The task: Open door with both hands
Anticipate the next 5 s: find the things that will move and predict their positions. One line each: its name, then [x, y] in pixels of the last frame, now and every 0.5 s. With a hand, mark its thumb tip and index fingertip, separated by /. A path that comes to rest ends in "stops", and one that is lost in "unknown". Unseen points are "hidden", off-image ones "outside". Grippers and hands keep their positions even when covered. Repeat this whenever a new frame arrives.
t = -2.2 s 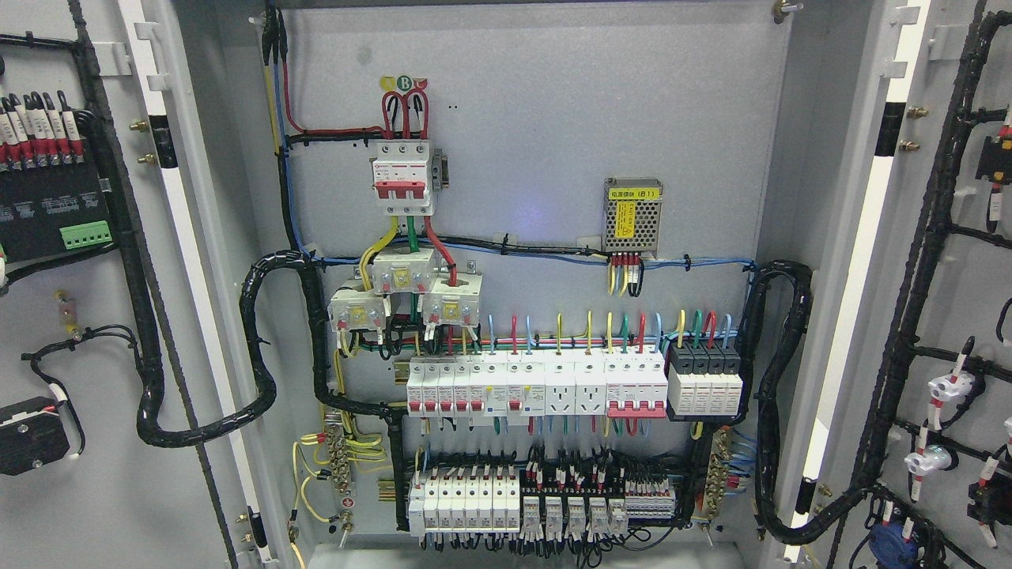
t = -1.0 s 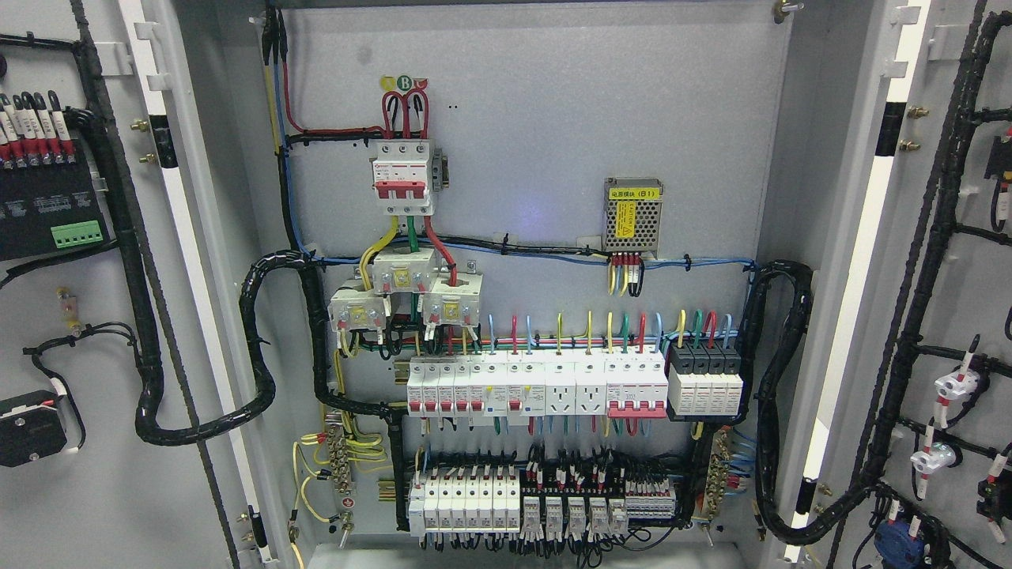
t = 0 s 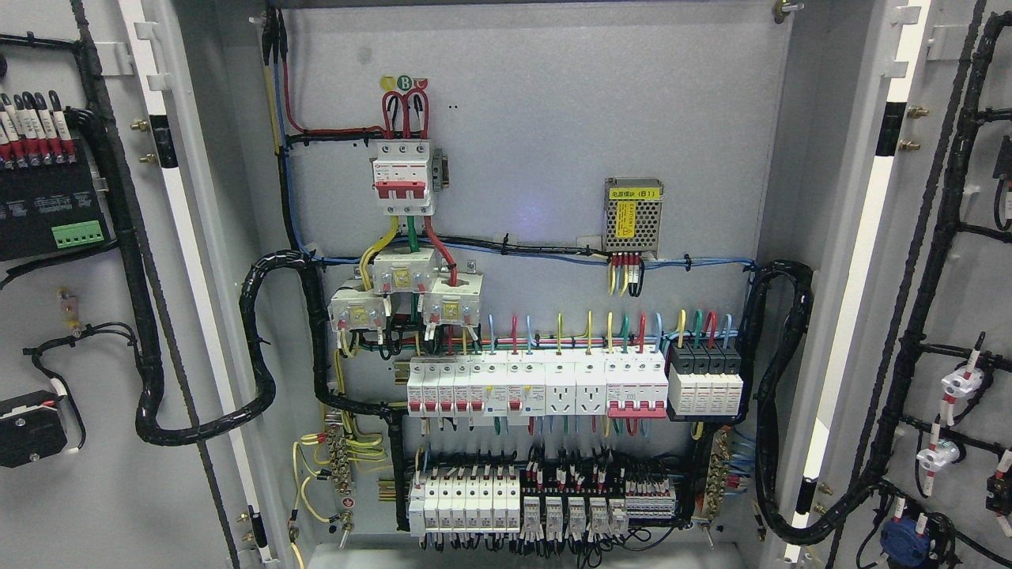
left hand: outside outside outside outside outside [41, 529]/[83, 484] [100, 561]/[139, 520] outside outside outside outside

